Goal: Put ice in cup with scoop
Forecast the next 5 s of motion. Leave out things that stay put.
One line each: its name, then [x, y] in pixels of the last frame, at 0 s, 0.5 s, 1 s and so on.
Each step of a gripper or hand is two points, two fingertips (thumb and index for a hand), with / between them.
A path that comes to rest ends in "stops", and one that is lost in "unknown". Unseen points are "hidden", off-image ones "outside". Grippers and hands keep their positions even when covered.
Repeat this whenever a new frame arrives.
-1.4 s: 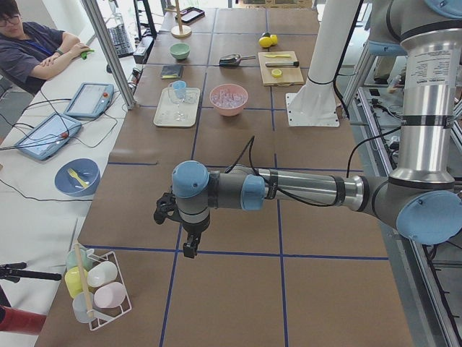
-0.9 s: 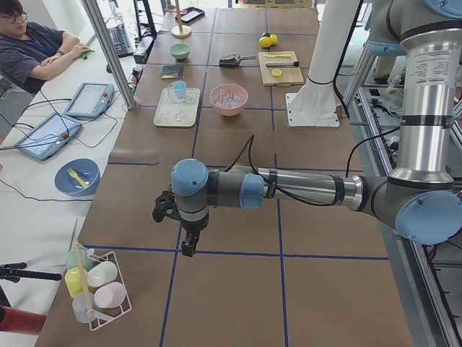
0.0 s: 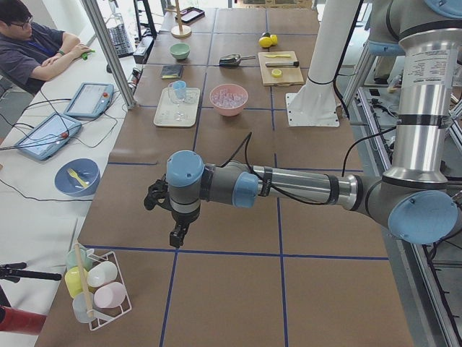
hand on the right: [47, 59]/[41, 65] [47, 59]/[41, 65] [46, 59]/[41, 65] [46, 59]/[40, 65] [46, 59]/[40, 65] [46, 59]/[40, 66] [37, 38]/[32, 39] [32, 19]/[27, 16] [36, 12]/[32, 5] [39, 8]/[33, 1] [40, 5]/[33, 0]
robot's left gripper: [180, 243]/[192, 218] [169, 236]/[184, 214] [164, 216]/[183, 196] [178, 171]/[199, 162] [195, 143]/[216, 138] [211, 123]/[229, 121] [223, 121]/[240, 121] [221, 118]/[237, 119] stops
robot's right gripper: [238, 5]/[237, 0] [239, 5]/[237, 1] [237, 5]/[236, 1] [235, 7]/[233, 2] [234, 10]/[231, 5] [233, 11]/[230, 6] [232, 11]/[230, 6] [233, 11]/[230, 6] [233, 11]/[231, 5] [232, 15]/[230, 9] [237, 27]/[236, 21]

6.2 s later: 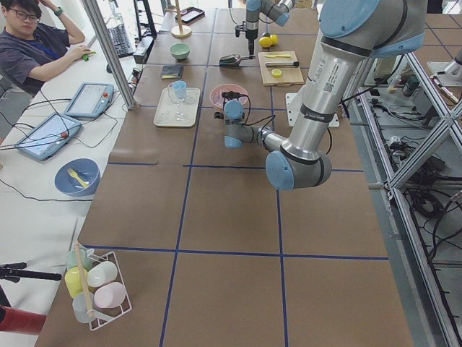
metal scoop: [233, 60] [233, 60] [231, 57] [230, 54] [229, 55] [229, 57] [230, 60] [235, 66] [239, 72] [238, 78] [236, 84]
robot's right gripper: [252, 60]/[252, 53] [253, 64]/[252, 57] [252, 62]/[252, 60] [249, 57]/[249, 55] [249, 53]/[248, 52] [248, 53]/[246, 51] [248, 50]/[246, 49] [250, 49]/[247, 47] [253, 55]/[250, 53] [253, 60]/[250, 58] [251, 67]/[248, 65]

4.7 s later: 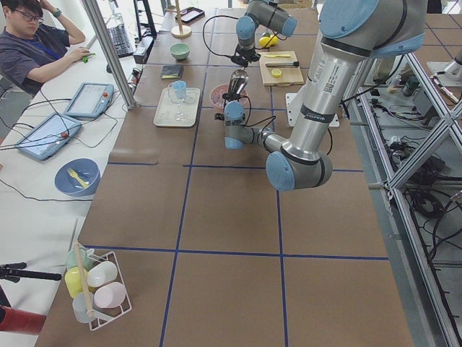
metal scoop: [238, 81] [235, 86] [232, 91] [231, 94] [230, 94] [231, 92] [230, 87] [224, 80] [211, 71] [197, 61] [193, 61]
robot's right gripper: [252, 62]/[249, 61] [249, 72]/[246, 70] [247, 77]/[244, 75] [246, 83]/[243, 81] [245, 86]/[242, 84] [246, 84]/[243, 82] [246, 83]/[244, 81] [246, 77]/[244, 75] [235, 65]/[233, 63] [221, 54]/[218, 52] [212, 54]/[210, 52]

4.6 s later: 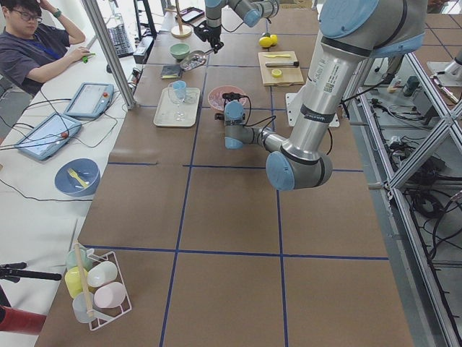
metal scoop: [195, 59] [192, 61] [190, 63] [189, 64] [189, 65] [188, 64] [186, 55] [184, 45] [185, 37] [196, 32] [208, 28]
robot's left gripper: [221, 118]/[237, 118] [221, 117]/[237, 118] [221, 117]/[237, 118] [221, 117]/[237, 118] [221, 117]/[237, 118] [221, 117]/[237, 118] [221, 117]/[237, 118] [220, 118]/[237, 118] [217, 122]/[233, 122] [203, 128]/[220, 128] [185, 140]/[203, 138]
robot's right gripper: [218, 54]/[216, 51] [212, 54]/[209, 52] [210, 53]/[208, 51] [210, 52]/[207, 49] [209, 51]/[207, 49] [209, 51]/[207, 49] [209, 50]/[206, 48] [205, 43]/[203, 41] [207, 28]/[206, 26] [224, 20]/[222, 18] [235, 21]/[234, 20]

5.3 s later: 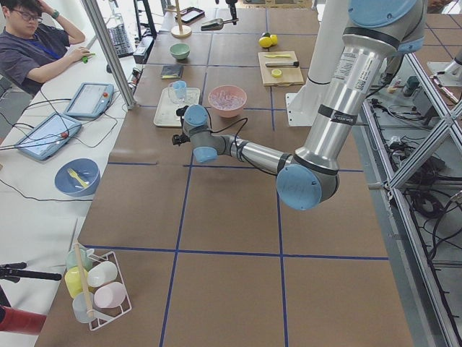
metal scoop: [215, 25] [223, 40] [228, 52] [229, 58] stops
robot's left gripper: [179, 144]/[198, 140] [177, 144]/[196, 140] [177, 145]/[196, 141] [177, 145]/[196, 141] [177, 145]/[195, 141] [168, 148]/[187, 142] [151, 169]/[169, 156] [164, 217]/[176, 195] [188, 241]/[196, 216] [192, 243]/[200, 218] [194, 242]/[202, 217]
robot's right gripper: [237, 26]/[237, 25] [243, 41]/[243, 40] [249, 56]/[249, 55] [249, 62]/[249, 60] [245, 61]/[245, 56] [234, 45]/[234, 39] [230, 24]/[228, 18] [232, 9]/[230, 3] [235, 5]/outside [237, 6]/[235, 0] [239, 7]/[237, 1]

